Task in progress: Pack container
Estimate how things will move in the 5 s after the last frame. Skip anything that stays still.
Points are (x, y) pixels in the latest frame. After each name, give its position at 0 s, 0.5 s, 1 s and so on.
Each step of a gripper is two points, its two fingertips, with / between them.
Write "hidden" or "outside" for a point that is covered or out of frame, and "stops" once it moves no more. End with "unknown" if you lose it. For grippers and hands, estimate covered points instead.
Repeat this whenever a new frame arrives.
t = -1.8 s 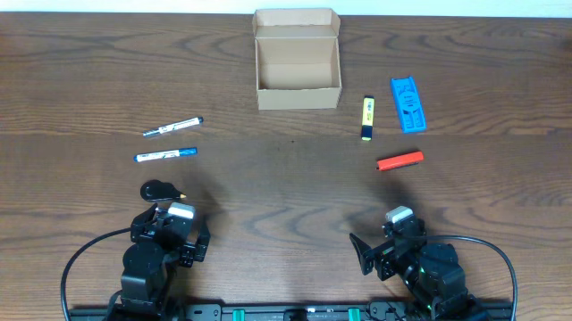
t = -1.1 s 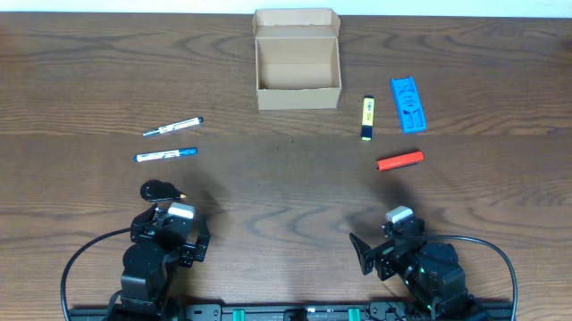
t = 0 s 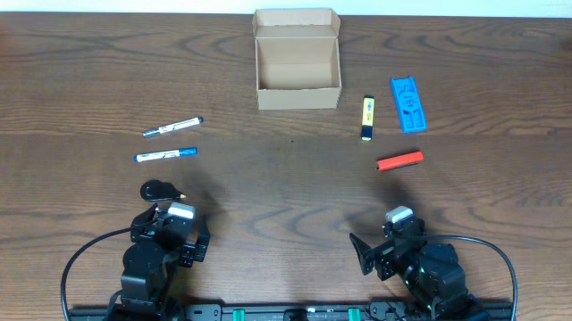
open cardboard box: (298, 61) (298, 61) (298, 61) (298, 61) (298, 61) (298, 61) (299, 62) (298, 83) (292, 108) (287, 133) (289, 141)
robot's right gripper: (352, 236)/(390, 217) (352, 236)/(390, 217) (350, 223)/(385, 213) (344, 199)/(380, 194) (330, 103)/(371, 101) (321, 61)/(358, 61) (339, 69)/(340, 69) (343, 85)/(343, 85) (340, 132)/(340, 132) (328, 149)/(328, 149) (331, 148)/(331, 148)

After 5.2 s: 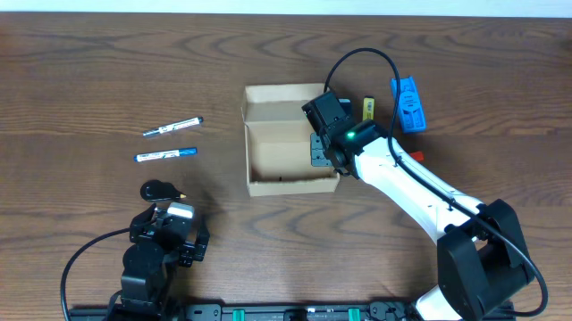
blue whiteboard eraser: (408, 104) (408, 104) (408, 104) (408, 104) (408, 104) (413, 100) (418, 95) (424, 90) (350, 121) (290, 148) (286, 162)
robot's right gripper: (322, 149)/(341, 149) (309, 147)/(353, 147) (349, 145)/(400, 137) (410, 109)/(457, 113) (399, 102)/(440, 105) (393, 109)/(430, 112) (399, 111)/(419, 113) (413, 98)/(434, 100) (342, 104)/(364, 95) (292, 166)/(303, 147) (293, 177)/(299, 157)

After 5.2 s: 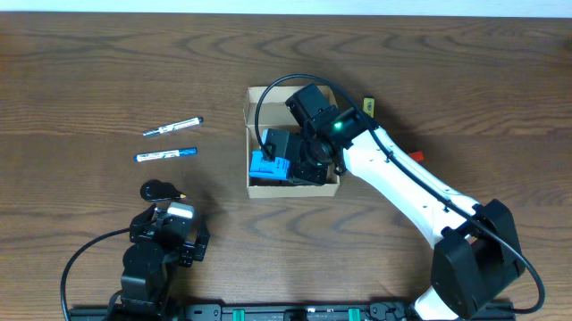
blue whiteboard eraser: (284, 168) (294, 175) (296, 176) stops
robot's right gripper: (292, 178)/(296, 158) (289, 184)/(293, 156) (290, 175)/(301, 146) (327, 148)/(359, 143) (327, 154)/(352, 158) (327, 153)/(343, 155) (331, 148)/(337, 149) (333, 146)/(337, 146) (327, 150)/(350, 149) (384, 139)/(416, 151) (393, 143)/(417, 167)

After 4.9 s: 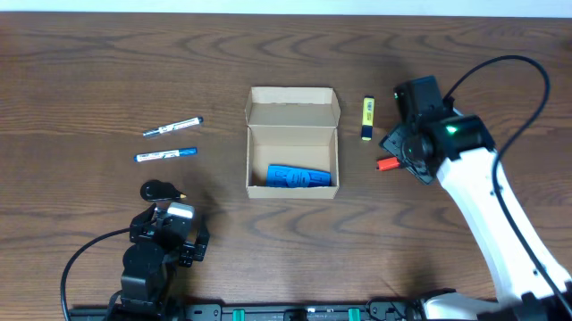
red stapler: (399, 161) (399, 161) (399, 161) (399, 161) (399, 160) (398, 149) (401, 128) (357, 107) (293, 141) (283, 149) (283, 147)
robot's right gripper: (396, 142)/(421, 165) (392, 146)/(413, 172) (386, 148)/(407, 173) (382, 147)/(402, 170) (381, 151)/(398, 171) (386, 159)/(390, 164) (392, 136)/(394, 139) (335, 111)/(339, 111) (293, 146)/(294, 141) (286, 146)/(286, 141) (287, 143)/(287, 138)

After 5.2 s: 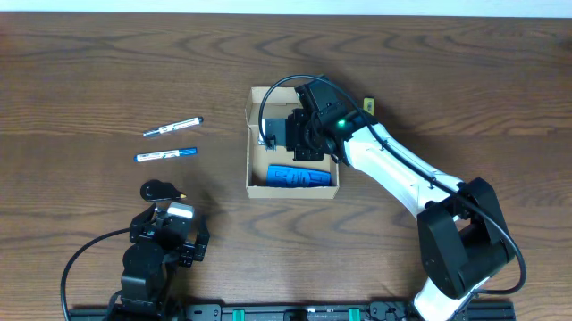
yellow highlighter: (367, 118) (367, 118) (367, 118) (367, 118) (367, 118) (367, 118) (365, 119) (358, 123) (351, 126) (333, 149) (326, 160)
robot's right gripper: (286, 142)/(286, 135) (284, 146)/(286, 128) (309, 112)/(324, 91) (362, 104)/(387, 102) (361, 118)/(385, 121) (354, 114)/(380, 118) (361, 115)/(370, 117) (359, 130)/(365, 131) (355, 115)/(362, 116) (329, 147)/(336, 148) (323, 155)/(330, 156)

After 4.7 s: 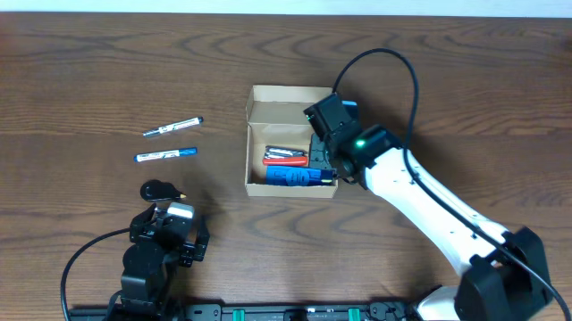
robot's left gripper: (157, 206)/(201, 217) (157, 206)/(201, 217) (157, 206)/(201, 217) (157, 206)/(201, 217) (155, 206)/(199, 217) (157, 206)/(201, 217) (172, 204)/(216, 212) (172, 178)/(217, 180) (177, 183)/(218, 172) (150, 195)/(184, 168) (146, 209)/(172, 177)
robot's right gripper: (324, 152)/(331, 153) (321, 154)/(332, 155) (317, 152)/(332, 154) (344, 170)/(359, 170) (362, 215)/(396, 207) (361, 231)/(411, 217) stops

